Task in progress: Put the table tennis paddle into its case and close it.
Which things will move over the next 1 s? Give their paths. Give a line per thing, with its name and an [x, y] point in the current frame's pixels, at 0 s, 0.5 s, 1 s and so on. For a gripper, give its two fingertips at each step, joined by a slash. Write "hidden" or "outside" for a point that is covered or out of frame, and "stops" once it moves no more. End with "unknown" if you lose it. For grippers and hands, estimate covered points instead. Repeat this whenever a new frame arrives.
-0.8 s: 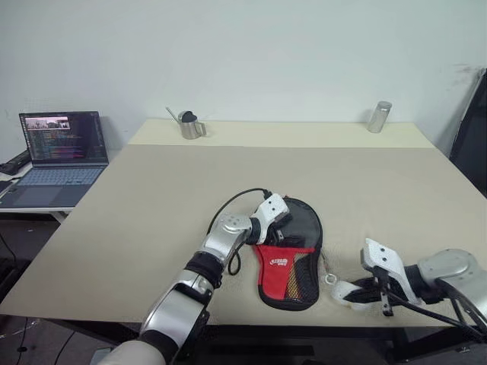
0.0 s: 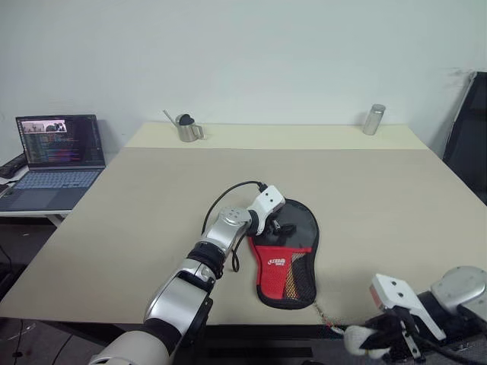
white plush zipper charm: [365, 341] [351, 300] [358, 299]
left gripper: [294, 227]/[295, 230] [271, 216]/[279, 227] [210, 211]/[222, 231]
right gripper: [360, 329]/[359, 347] [351, 277]/[354, 305] [374, 222]/[374, 252]

